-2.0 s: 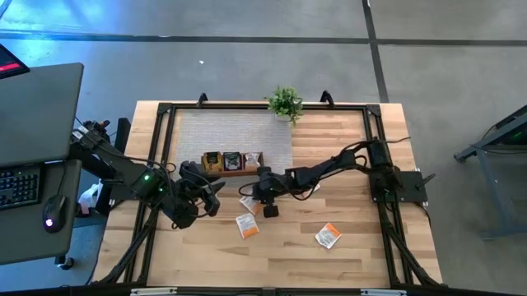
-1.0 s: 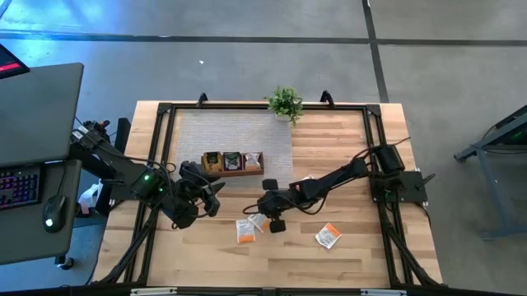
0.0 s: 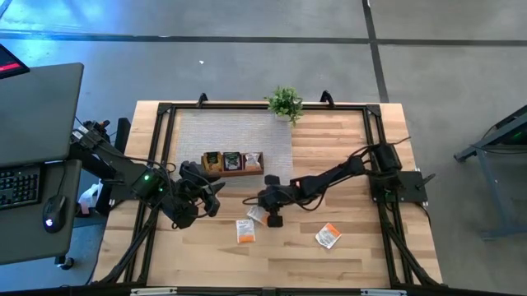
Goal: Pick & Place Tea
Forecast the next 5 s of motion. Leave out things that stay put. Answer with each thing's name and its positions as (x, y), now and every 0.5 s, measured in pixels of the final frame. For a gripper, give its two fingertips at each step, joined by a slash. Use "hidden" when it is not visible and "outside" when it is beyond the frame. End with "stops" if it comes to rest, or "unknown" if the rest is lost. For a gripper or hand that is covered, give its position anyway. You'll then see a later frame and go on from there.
white and orange tea packet: (259, 215) (252, 172) (250, 161) (251, 161) (251, 160) (251, 160) (251, 160) (251, 160) (251, 160) hidden hidden
white and orange tea packet: (307, 187) (307, 187) (307, 187) (307, 187) hidden (307, 187) (308, 187) (307, 188) (278, 176) (253, 164) (250, 163)
robot's right gripper: (258, 206)/(258, 205) (254, 151)/(254, 151) (251, 154)/(252, 153) (246, 166)/(248, 160) (278, 178)/(279, 171) (303, 177)/(307, 172) (308, 181)/(311, 177) (310, 182)/(312, 179) (278, 167)/(278, 167) (246, 156)/(246, 156) (248, 157)/(248, 157)

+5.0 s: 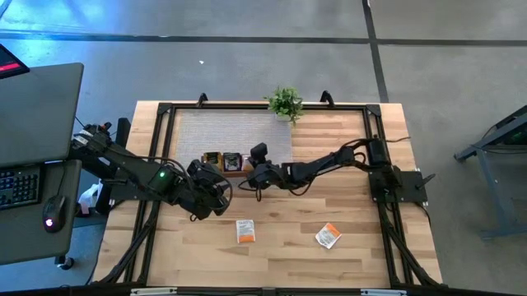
white and orange tea packet: (328, 236) (328, 236) (328, 236) (328, 236) (328, 236) (328, 236) (328, 236) (328, 236) hidden hidden (310, 210)
robot's left gripper: (226, 179)/(230, 185) (226, 179)/(230, 185) (226, 179)/(230, 185) (226, 179)/(230, 185) (227, 178)/(231, 184) (233, 202)/(237, 208) (237, 223)/(239, 229) stops
robot's right gripper: (248, 158)/(248, 157) (249, 155)/(249, 154) (243, 166)/(243, 165) (246, 164)/(246, 159) (241, 205)/(240, 198) (256, 243)/(254, 236) (282, 246)/(280, 239) (312, 253)/(309, 246) (328, 234)/(324, 229) (327, 230)/(323, 226) (304, 228)/(303, 227)

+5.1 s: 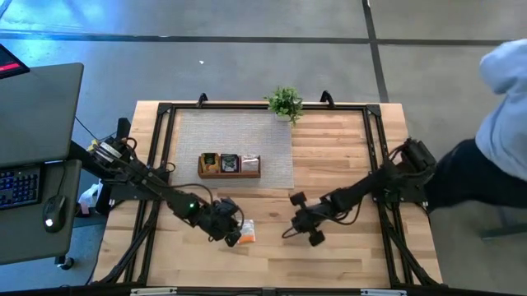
white and orange tea packet: (310, 210) (261, 169) (256, 166) (251, 163) (248, 160) (247, 160) (245, 162) (244, 162) (245, 160) stops
robot's left gripper: (238, 223)/(242, 228) (239, 218)/(243, 223) (234, 214)/(238, 218) (231, 212)/(234, 216) (230, 211)/(234, 216) (229, 213)/(233, 217) (236, 216)/(239, 221) (248, 215)/(251, 219) stops
robot's right gripper: (297, 223)/(296, 223) (258, 166)/(259, 166) (248, 159)/(248, 159) (248, 156)/(249, 156) (248, 151)/(248, 151) (244, 152)/(245, 152) (244, 156)/(245, 156) (244, 158)/(245, 157) (244, 158)/(246, 157) (246, 149)/(248, 148) (242, 155)/(244, 154)

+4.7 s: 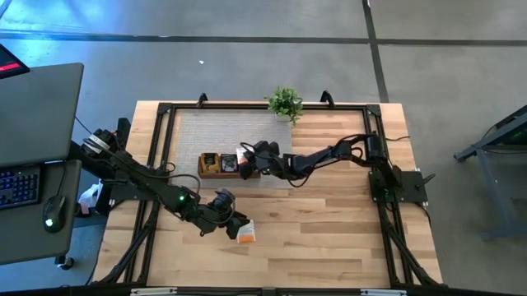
white and orange tea packet: (245, 231) (245, 231) (245, 231) (245, 231) (245, 231) (245, 231) (245, 231) (245, 231) (246, 231) (250, 225) (259, 213)
robot's left gripper: (246, 218)/(249, 222) (246, 218)/(249, 222) (246, 218)/(249, 222) (246, 218)/(249, 222) (246, 218)/(249, 222) (247, 218)/(250, 222) (247, 218)/(250, 222) (248, 215)/(251, 219) (249, 210)/(252, 213) (251, 205)/(254, 209) (245, 195)/(249, 199)
robot's right gripper: (243, 153)/(245, 152) (244, 155)/(245, 154) (245, 160)/(246, 158) (250, 161)/(251, 159) (251, 157)/(253, 155) (250, 159)/(251, 158) (244, 179)/(244, 177) (251, 220)/(250, 218) (248, 239)/(248, 239) (253, 234)/(253, 234) (272, 216)/(272, 216)

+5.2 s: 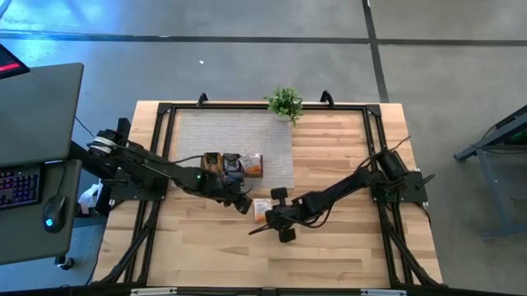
white and orange tea packet: (263, 210) (260, 211) (260, 211) (256, 200) (241, 166) (250, 164) (253, 164) stops
robot's left gripper: (244, 198)/(248, 201) (247, 206)/(251, 208) (252, 206)/(255, 207) (255, 202)/(255, 202) (245, 164)/(245, 164) (245, 162)/(245, 162) (248, 161)/(248, 161) (249, 162)/(249, 162) (253, 164)/(253, 164) (256, 167)/(256, 167) (257, 170)/(257, 170)
robot's right gripper: (272, 216)/(272, 216) (268, 219)/(268, 219) (266, 218)/(266, 218) (267, 216)/(267, 215) (278, 188)/(279, 186) (277, 188)/(277, 187) (273, 186)/(273, 186) (255, 174)/(255, 174) (256, 170)/(256, 170) stops

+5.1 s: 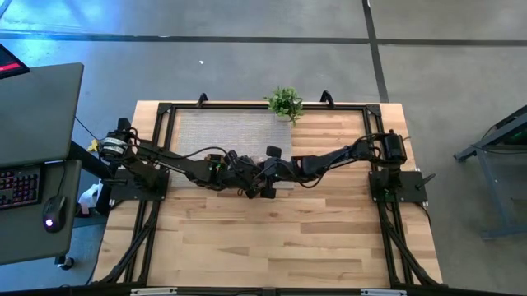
robot's left gripper: (256, 169)/(257, 171) (250, 162)/(255, 168) (217, 152)/(223, 158) (202, 164)/(206, 170) (205, 166)/(204, 175) (209, 174)/(208, 182) stops
robot's right gripper: (257, 170)/(257, 170) (257, 174)/(257, 174) (265, 161)/(265, 161) (310, 175)/(310, 175) (345, 176)/(345, 175) (341, 178)/(341, 178) (339, 174)/(339, 174) (339, 174)/(339, 174) (332, 179)/(332, 178) stops

